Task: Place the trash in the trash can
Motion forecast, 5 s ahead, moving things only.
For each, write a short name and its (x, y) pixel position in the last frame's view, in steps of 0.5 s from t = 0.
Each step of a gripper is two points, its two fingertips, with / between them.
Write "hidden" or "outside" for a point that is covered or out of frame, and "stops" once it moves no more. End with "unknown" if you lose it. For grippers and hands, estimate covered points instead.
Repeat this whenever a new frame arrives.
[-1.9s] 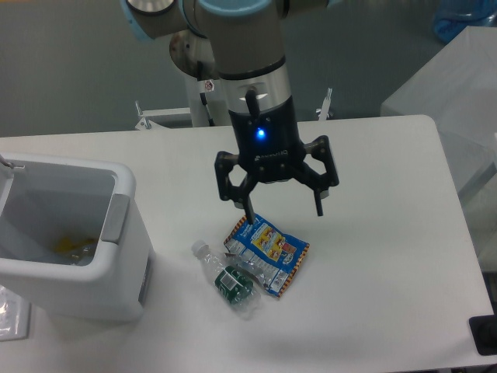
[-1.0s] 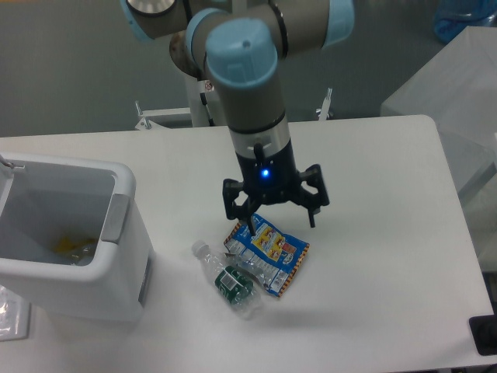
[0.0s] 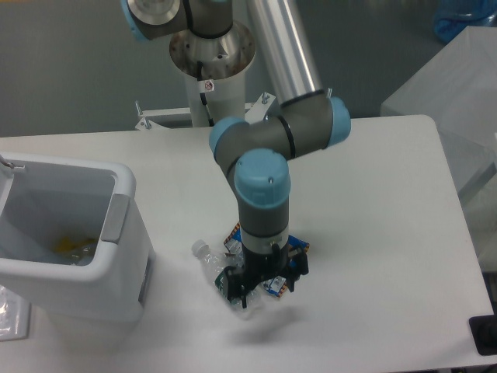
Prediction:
clear plastic bottle with green label: (228, 281) (228, 281) (228, 281) (229, 281) (231, 281) (232, 281) (235, 281) (235, 282) (237, 284) (249, 294) (246, 297)
gripper: (289, 290)/(245, 305) (278, 299)/(237, 313) (266, 299)/(226, 314) (264, 293)/(225, 308) (263, 293)/(227, 307) (259, 294)/(229, 306) (258, 295)/(230, 306) (258, 296)/(230, 306) (258, 298)/(232, 307) (268, 303)/(239, 314) (318, 318)/(282, 337)

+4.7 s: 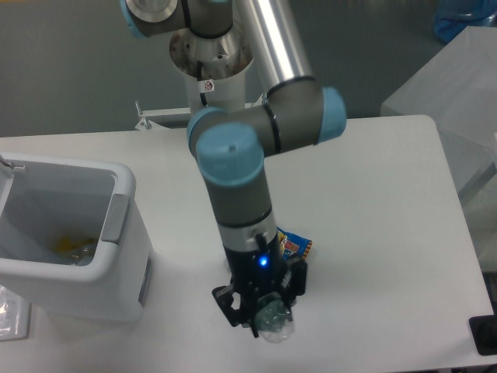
clear plastic bottle with green label: (259, 301) (235, 293) (203, 282) (140, 262) (77, 241) (62, 247) (74, 255) stops
gripper: (282, 317)/(249, 332) (335, 318)/(294, 338) (223, 297)/(170, 304) (107, 277)/(54, 276) (60, 253)/(9, 248) (69, 241)/(10, 235) (147, 221)/(74, 220) (311, 230)/(261, 243) (328, 245)/(284, 251) (324, 246)/(283, 247) (318, 254)/(278, 250)

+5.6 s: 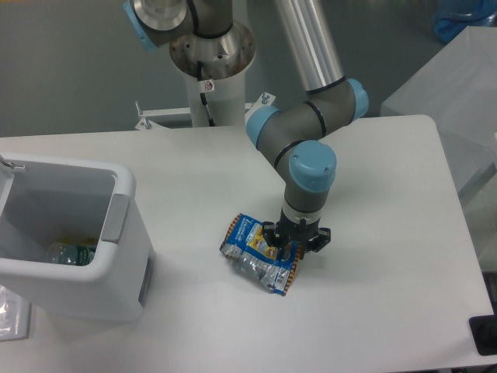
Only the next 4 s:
blue snack bag: (262, 254) (262, 256) (239, 254) (216, 253) (193, 252) (96, 199) (70, 181) (63, 208) (62, 242)
gripper: (305, 255)/(279, 252) (291, 255)/(290, 255) (311, 250)/(311, 250) (327, 262)/(327, 262) (237, 214)/(237, 214) (121, 147)/(121, 147) (102, 164)/(102, 164) (77, 193)/(74, 191) (95, 209)/(43, 175)

